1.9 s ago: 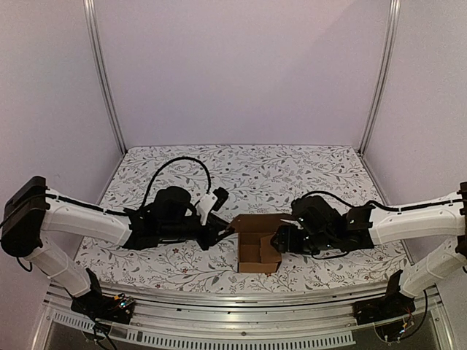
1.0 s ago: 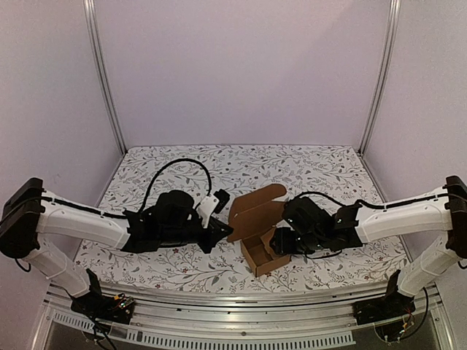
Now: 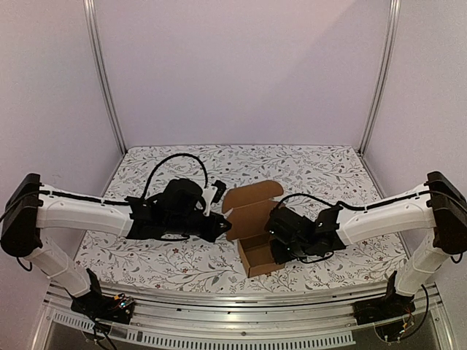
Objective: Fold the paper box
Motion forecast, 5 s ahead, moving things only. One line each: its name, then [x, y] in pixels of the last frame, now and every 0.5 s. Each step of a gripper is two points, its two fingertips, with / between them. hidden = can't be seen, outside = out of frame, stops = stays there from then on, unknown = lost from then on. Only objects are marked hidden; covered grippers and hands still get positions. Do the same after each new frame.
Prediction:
brown cardboard box: [255, 230] [253, 236] [253, 240] [253, 243] [252, 245] [251, 245] [250, 243] [249, 243] [247, 240] [244, 236] [243, 234]
robot's left gripper: [230, 227]/[230, 227] [226, 236]/[226, 236] [225, 242]/[225, 242] [224, 243]/[224, 243] [222, 243]/[222, 243] [221, 241]/[222, 241] [219, 239]/[220, 239] [219, 239]/[219, 239] [220, 236]/[220, 236] [216, 226]/[216, 226] [214, 225]/[214, 225]
robot's right gripper: [277, 251]/[278, 250] [280, 253]/[281, 252] [269, 255]/[279, 250] [268, 262]/[278, 256] [275, 260]/[276, 260] [271, 264]/[279, 258] [270, 266]/[280, 259] [276, 261]/[276, 261] [266, 265]/[280, 257] [267, 239]/[290, 228] [275, 228]/[293, 218]

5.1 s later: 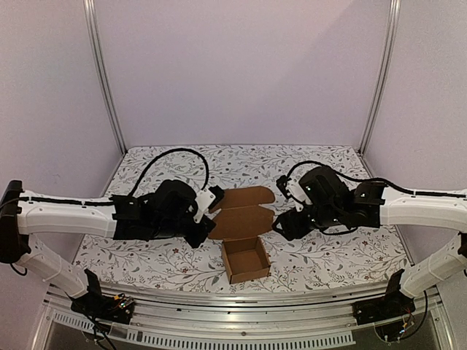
brown cardboard box: [243, 233] [243, 234] [242, 233] [240, 232] [239, 235] [237, 235] [233, 238] [231, 235] [236, 234] [237, 237] [241, 243]
robot's left gripper: [214, 225]/[214, 225] [213, 226]/[213, 226] [213, 225]/[214, 226] [200, 216]/[212, 227] [196, 215]/[206, 225] [205, 220]/[210, 226] [208, 223]/[208, 224] [207, 218]/[207, 218] [211, 222]/[211, 222] [214, 225]/[214, 225] [218, 232]/[219, 232]
robot's right gripper: [273, 227]/[290, 218] [267, 217]/[279, 209] [264, 218]/[266, 217] [266, 222]/[266, 222] [266, 226]/[266, 226] [264, 228]/[264, 227] [260, 231]/[260, 231] [252, 226]/[252, 226] [255, 222]/[255, 222] [255, 227]/[255, 227] [257, 232]/[258, 232]

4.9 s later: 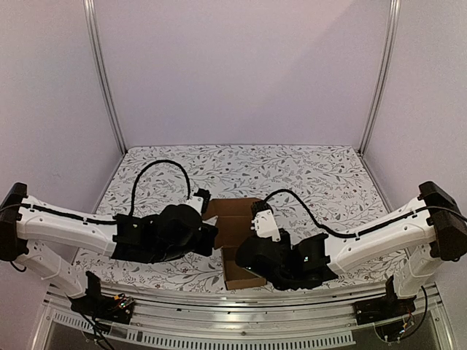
brown cardboard box: [239, 241] [244, 246] [241, 246] [241, 243] [240, 244] [242, 247] [247, 251] [252, 256] [252, 257] [252, 257] [250, 253]
robot's left gripper: [217, 232]/[217, 232] [222, 239]/[222, 239] [220, 236]/[220, 236] [220, 230]/[220, 230] [221, 235]/[221, 235] [224, 238]/[224, 238] [229, 249]/[229, 249] stops
robot's right gripper: [256, 232]/[257, 231] [260, 238]/[260, 238] [257, 240]/[257, 240] [253, 232]/[253, 232] [252, 235]/[252, 235] [255, 239]/[255, 239] [252, 240]/[261, 238] [256, 231]/[274, 227] [266, 238]/[280, 233] [262, 275]/[264, 273] [256, 284]/[256, 284]

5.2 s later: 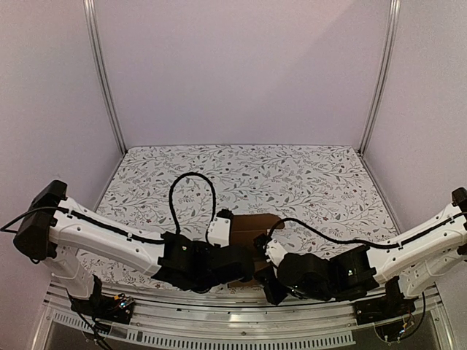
brown cardboard box: [249, 249] [245, 240] [244, 236] [245, 237] [246, 237] [247, 237] stops
robot's left gripper: [230, 246]/[230, 246] [226, 243]/[227, 243] [228, 245]/[228, 245] [230, 248]/[230, 248] [227, 261]/[231, 262] [221, 264]/[226, 266] [212, 258]/[212, 258] [206, 243]/[206, 243] [221, 243]/[221, 243] [227, 242]/[227, 242] [232, 246]/[232, 246]
robot's right gripper: [255, 274]/[256, 274] [253, 254]/[253, 254] [257, 247]/[257, 247] [259, 249]/[259, 249] [259, 252]/[259, 251] [265, 258]/[265, 258] [269, 230]/[269, 230] [254, 183]/[254, 183] [245, 204]/[245, 204] [241, 212]/[241, 212] [242, 224]/[242, 224]

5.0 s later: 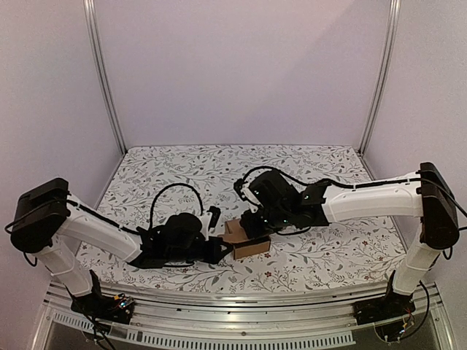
brown cardboard box: [250, 238] [250, 238] [250, 237] [250, 237] [250, 237] [253, 239] [262, 242] stops
robot's left gripper: [231, 246]/[231, 246] [227, 244]/[227, 244] [222, 243]/[222, 243] [228, 240]/[228, 240] [229, 241]/[229, 241] [232, 239]/[232, 239] [237, 236]/[237, 236] [237, 237]/[238, 237] [238, 242]/[238, 242] [222, 244]/[229, 245] [207, 224]/[224, 218]
robot's right gripper: [242, 224]/[242, 224] [241, 223]/[241, 223] [251, 208]/[252, 208] [289, 207]/[290, 207] [269, 210]/[269, 209] [262, 218]/[262, 218] [258, 224]/[258, 224] [264, 216]/[268, 215] [278, 215]/[295, 212] [277, 220]/[296, 220] [274, 224]/[292, 226]

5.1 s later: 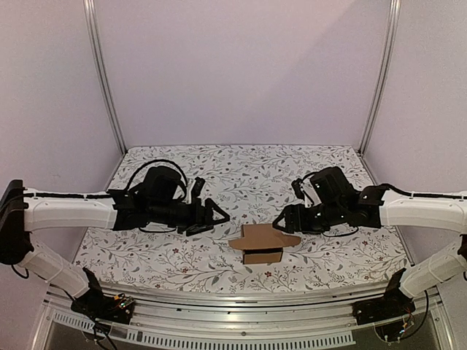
brown cardboard box: [263, 244] [263, 244] [263, 244] [262, 244] [261, 243] [260, 241] [259, 240] [255, 245] [246, 246] [243, 247] [242, 248]
robot's left gripper: [213, 226]/[228, 218] [235, 230]/[247, 218] [238, 235]/[249, 224] [242, 236]/[251, 226] [244, 237]/[252, 228] [245, 237]/[252, 230] [250, 232]/[257, 225] [240, 244]/[247, 238] [234, 243]/[241, 239] [229, 242]/[238, 240] [228, 242]/[238, 240]
robot's right gripper: [274, 225]/[292, 227] [272, 227]/[289, 230] [270, 227]/[286, 231] [266, 230]/[280, 233] [265, 232]/[277, 235] [265, 234]/[275, 236] [264, 234]/[273, 236] [265, 237]/[272, 238] [267, 239]/[272, 239] [270, 244]/[276, 243] [261, 224]/[265, 224]

